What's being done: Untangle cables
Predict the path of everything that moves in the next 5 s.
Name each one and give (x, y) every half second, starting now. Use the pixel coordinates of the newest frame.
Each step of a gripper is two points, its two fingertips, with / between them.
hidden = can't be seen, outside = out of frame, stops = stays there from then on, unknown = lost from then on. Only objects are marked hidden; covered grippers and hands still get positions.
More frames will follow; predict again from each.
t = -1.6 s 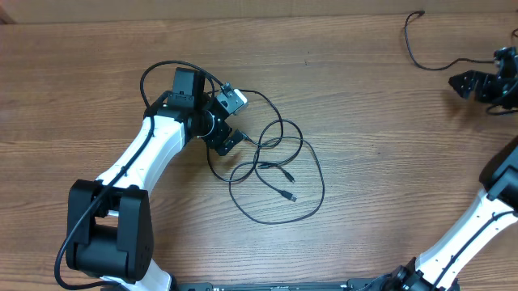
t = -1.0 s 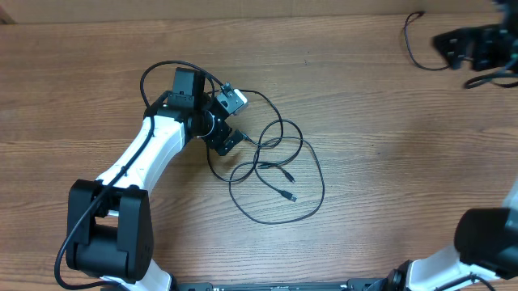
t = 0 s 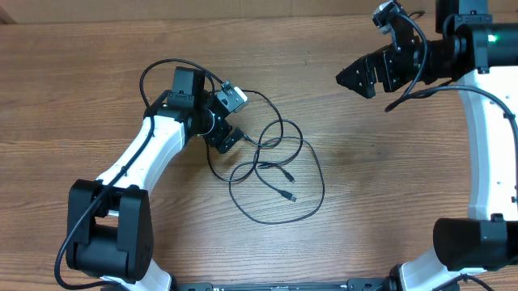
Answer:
long black cable with silver plug: (251, 141) (251, 141) (251, 141) (251, 141) (251, 141) (251, 141) (251, 141) (251, 141) (251, 139) (252, 127) (247, 106)
short thin black cable: (277, 178) (277, 178) (277, 178) (277, 178) (277, 178) (277, 178) (277, 178) (277, 178) (277, 177) (278, 173) (264, 171)
robot's left gripper: (219, 109)/(242, 136) (194, 101)/(225, 113) (145, 110)/(179, 109) (137, 111)/(173, 110) stops
robot's right gripper: (340, 79)/(369, 62) (339, 77)/(368, 64) (307, 79)/(336, 63) (246, 116)/(273, 98) (220, 155)/(243, 134) (204, 179)/(223, 156) (209, 176)/(221, 160) (212, 173)/(218, 165) (219, 172)/(219, 172) (226, 141)/(226, 141) (209, 85)/(209, 85)

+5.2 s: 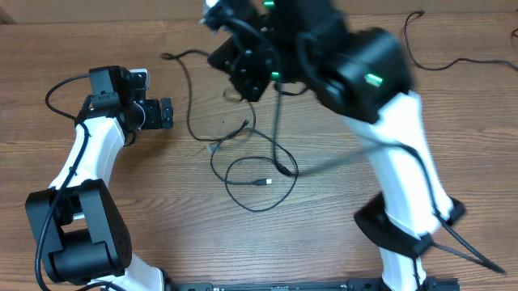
long black cable with silver plug: (243, 97) (255, 79) (259, 55) (281, 49) (302, 42) (303, 44) (304, 44) (312, 49) (305, 49) stops
short thin black cable: (254, 171) (262, 169) (265, 167) (267, 164) (269, 161) stops
robot's left gripper: (137, 112)/(172, 110) (137, 112)/(172, 110) (137, 112)/(172, 110) (137, 112)/(172, 110) (137, 112)/(172, 110) (132, 95)/(169, 95) (177, 92)/(206, 95) (259, 90)/(277, 114) (252, 88)/(262, 114) (254, 90)/(262, 116) (274, 102)/(278, 116)
robot's right gripper: (215, 60)/(215, 60) (249, 21)/(249, 21) outside outside outside outside outside outside stops

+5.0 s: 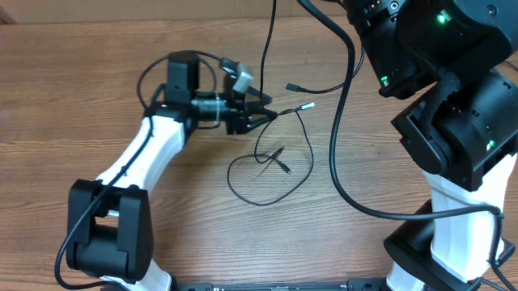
long black cable with silver plug: (303, 49) (303, 49) (291, 42) (301, 47) (327, 47) (357, 46) (387, 45) (399, 51) (407, 58) (416, 65) (430, 67)
short thin black cable: (270, 160) (270, 160) (260, 142) (248, 162) (245, 168) (245, 171) stops
robot's left gripper: (274, 102)/(278, 116) (273, 103)/(273, 103) (231, 84)/(231, 84) (199, 136)/(199, 136) (190, 137)/(190, 137) (189, 89)/(214, 112) (219, 95)/(243, 125) (226, 95)/(247, 128) (202, 90)/(231, 119) (194, 89)/(224, 117) (194, 89)/(224, 117)

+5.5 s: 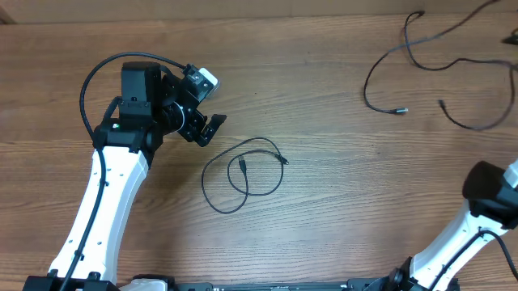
long black cable with silver plug: (445, 69) (457, 94) (463, 104) (464, 106) (464, 107) stops
robot's left gripper: (194, 89)/(224, 117) (194, 89)/(224, 117) (194, 89)/(224, 117) (194, 89)/(224, 117) (194, 89)/(224, 117) (194, 89)/(224, 117) (194, 89)/(224, 117) (194, 89)/(224, 117) (194, 89)/(224, 117) (180, 86)/(214, 112) (137, 97)/(175, 107)
robot's right gripper: outside outside outside outside outside (492, 34)/outside (400, 18)/(438, 11) (312, 43)/(345, 27) (290, 87)/(319, 74) (273, 107)/(301, 93) (247, 127)/(273, 106)

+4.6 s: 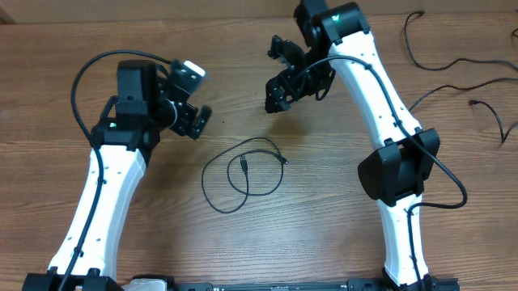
short thin black cable: (244, 174) (244, 174) (244, 174) (244, 174) (244, 174) (242, 173) (242, 154) (255, 109) (295, 82) (348, 69) (365, 76)
robot's left gripper: (170, 87)/(206, 108) (134, 100)/(172, 108) (136, 105)/(172, 111) stops
robot's right gripper: (269, 110)/(297, 94) (241, 132)/(266, 110) (227, 158)/(249, 129) (248, 146)/(267, 124) (254, 149)/(266, 137) (265, 147)/(265, 147) (260, 123)/(260, 123) (272, 61)/(272, 61) (309, 49)/(309, 49) (369, 28)/(369, 28) (373, 27)/(373, 27)

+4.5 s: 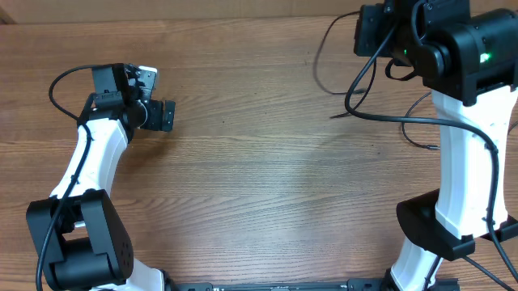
short thin black cable: (348, 69) (365, 76) (382, 83) (400, 107) (421, 156) (435, 171) (427, 159) (419, 149) (418, 146) (443, 166) (460, 173)
robot's right gripper: (369, 28)/(369, 28) (373, 27)/(373, 27) (421, 25)/(421, 25) (424, 52)/(424, 52) (456, 106)/(456, 106) (489, 136)/(489, 136) (468, 131)/(468, 131) (434, 112)/(434, 112) (486, 137)/(486, 137) outside outside

